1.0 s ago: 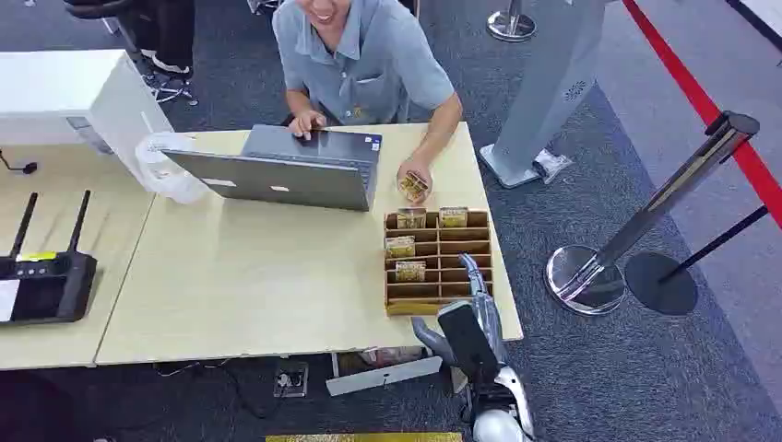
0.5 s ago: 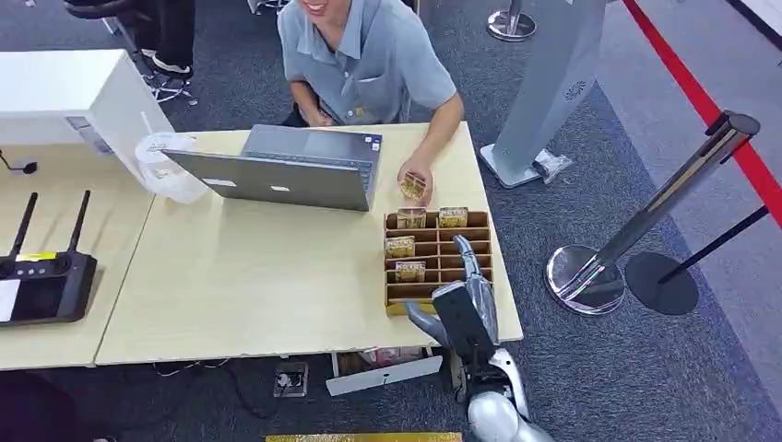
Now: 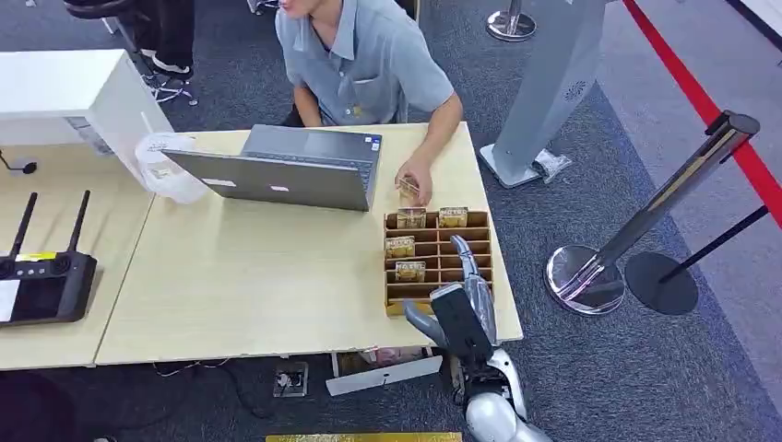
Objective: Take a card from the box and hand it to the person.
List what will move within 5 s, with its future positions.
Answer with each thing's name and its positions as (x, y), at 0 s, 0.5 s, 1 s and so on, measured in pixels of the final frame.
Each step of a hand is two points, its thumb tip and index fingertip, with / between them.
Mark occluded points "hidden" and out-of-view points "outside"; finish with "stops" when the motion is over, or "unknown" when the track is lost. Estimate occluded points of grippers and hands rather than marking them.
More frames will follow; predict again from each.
small gold printed card: (408, 188) (398, 198) (395, 199) (396, 198) (397, 197) (399, 194) (400, 194) (405, 191) (409, 189) (422, 187) (417, 182)
five-fingered robot hand: (407, 304)/(455, 238) (402, 306)/(404, 236) (387, 298)/(365, 253) (393, 288)/(374, 250) (400, 283)/(381, 245) (405, 281)/(390, 246) (410, 280)/(395, 251) (411, 280)/(399, 254) stops

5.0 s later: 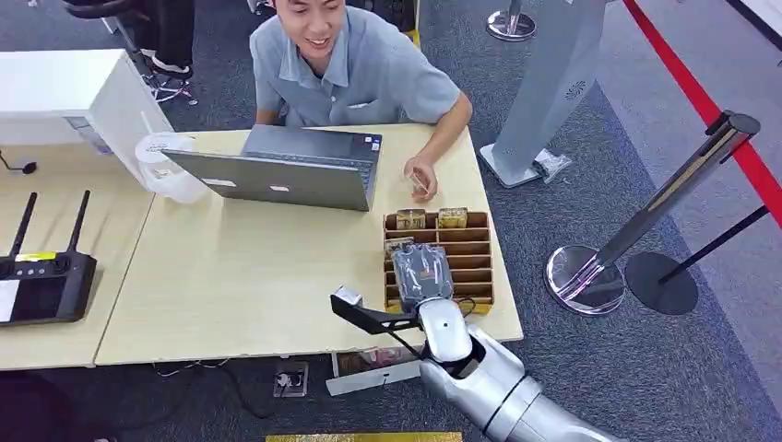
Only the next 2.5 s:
small gold printed card: (417, 182) (429, 187) hidden (419, 118) hidden hidden
five-fingered robot hand: (409, 278)/(398, 259) (409, 265)/(397, 245) (408, 202)/(392, 180) (416, 168)/(401, 145) (423, 170)/(409, 146) (405, 213)/(402, 153)
human hand on the right: (407, 173)/(422, 195) (415, 178)/(434, 194) outside (401, 123)/(440, 128) (407, 137)/(432, 144) (414, 160)/(431, 172)

